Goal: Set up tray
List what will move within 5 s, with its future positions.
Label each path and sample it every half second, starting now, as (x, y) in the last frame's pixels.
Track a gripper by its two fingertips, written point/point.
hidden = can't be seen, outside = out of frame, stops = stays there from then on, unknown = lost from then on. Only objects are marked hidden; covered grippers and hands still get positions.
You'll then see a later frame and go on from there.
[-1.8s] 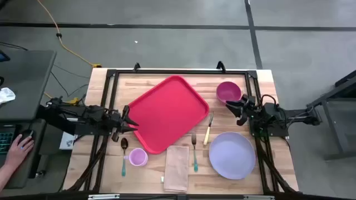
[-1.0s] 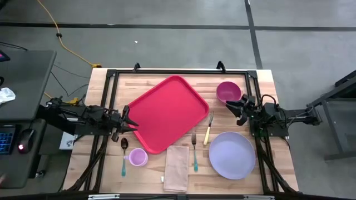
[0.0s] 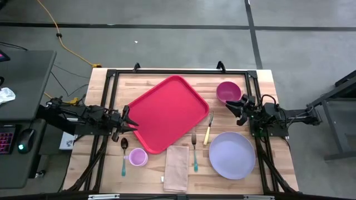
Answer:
robot's left gripper: (138, 126)/(137, 130) (138, 126)/(137, 130) (138, 126)/(137, 130) (138, 126)/(137, 130) (138, 123)/(137, 127) (131, 120)/(128, 124) (137, 123)/(135, 126) (138, 142)/(137, 145) (141, 145)/(141, 148) (138, 147)/(138, 150) (131, 146)/(133, 149)

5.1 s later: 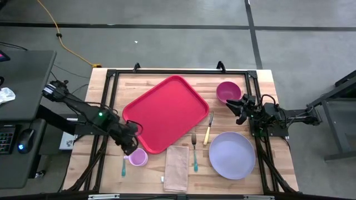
light purple mug: (138, 157) (138, 157) (138, 157) (138, 157) (138, 157) (137, 156) (136, 154) (135, 152) (138, 134) (142, 115) (142, 108)
robot's left gripper: (130, 147)/(133, 150) (129, 149)/(131, 152) (133, 150)/(136, 153) (133, 148)/(136, 151) (132, 149)/(135, 152) (133, 149)/(135, 151) (133, 151)/(133, 151) (130, 147)/(130, 147) (129, 131)/(129, 131) (134, 113)/(134, 113) (134, 105)/(134, 105)

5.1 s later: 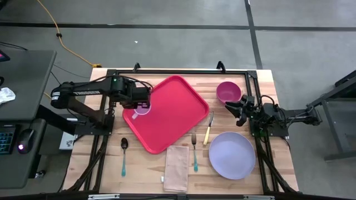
light purple mug: (142, 107) (136, 113) (133, 115) (135, 113) (133, 112) stops
robot's left gripper: (134, 105)/(134, 105) (129, 112)/(129, 112) (126, 116)/(126, 116) (128, 115)/(128, 115) (126, 114)/(126, 114) (126, 115)/(126, 115) (125, 116)/(126, 115) (125, 116)/(126, 115) (124, 117)/(127, 114) (123, 116)/(128, 113) (129, 116)/(134, 114)

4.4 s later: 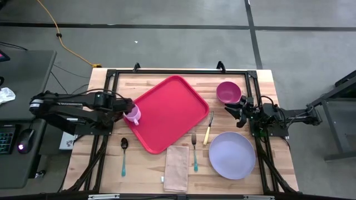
robot's left gripper: (123, 117)/(128, 113) (128, 115)/(133, 112) (135, 129)/(141, 127) (141, 144)/(147, 141) (144, 155)/(150, 153) (146, 166)/(152, 165) (146, 168)/(151, 168) (156, 172)/(161, 172) (161, 178)/(166, 178) (160, 177)/(165, 177) (159, 176)/(164, 176)

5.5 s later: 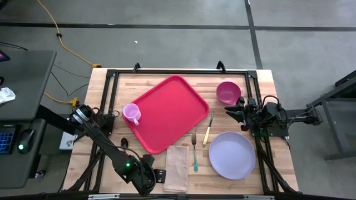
robot's left gripper: (155, 177)/(161, 178) (153, 180)/(159, 181) (153, 179)/(158, 181) (155, 178)/(160, 180) (155, 181)/(160, 183) (157, 178)/(162, 180) (153, 183)/(158, 185) (149, 186)/(154, 188) (148, 185)/(153, 187) (157, 183)/(161, 186) (161, 178)/(165, 181)
robot's right gripper: (226, 112)/(225, 109) (226, 114)/(225, 111) (227, 113)/(226, 110) (227, 113)/(226, 110) (226, 112)/(226, 109) (222, 110)/(223, 106) (220, 107)/(221, 103) (218, 118)/(218, 114) (225, 133)/(225, 129) (229, 135)/(229, 131) (229, 134)/(229, 131)

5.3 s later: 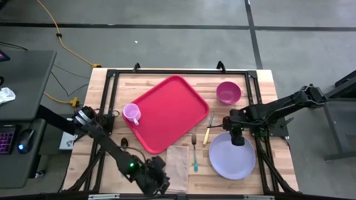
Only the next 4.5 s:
lavender plate: (232, 156) (232, 156) (232, 156) (230, 155) (228, 154) (228, 158) (228, 160) (217, 158) (205, 147) (198, 141)
robot's left gripper: (166, 175)/(170, 179) (165, 164)/(167, 168) (164, 157)/(165, 162) (164, 158)/(165, 163) (164, 158)/(165, 163) (164, 158)/(165, 163) (164, 157)/(166, 162) (172, 151)/(173, 156) (176, 152)/(179, 154) (173, 147)/(177, 147)
robot's right gripper: (230, 135)/(229, 131) (231, 134)/(231, 130) (232, 135)/(232, 131) (234, 135)/(235, 132) (233, 135)/(233, 135) (235, 139)/(235, 139) (233, 139)/(233, 139) (224, 136)/(224, 136) (216, 126)/(216, 126) (213, 124)/(213, 124)

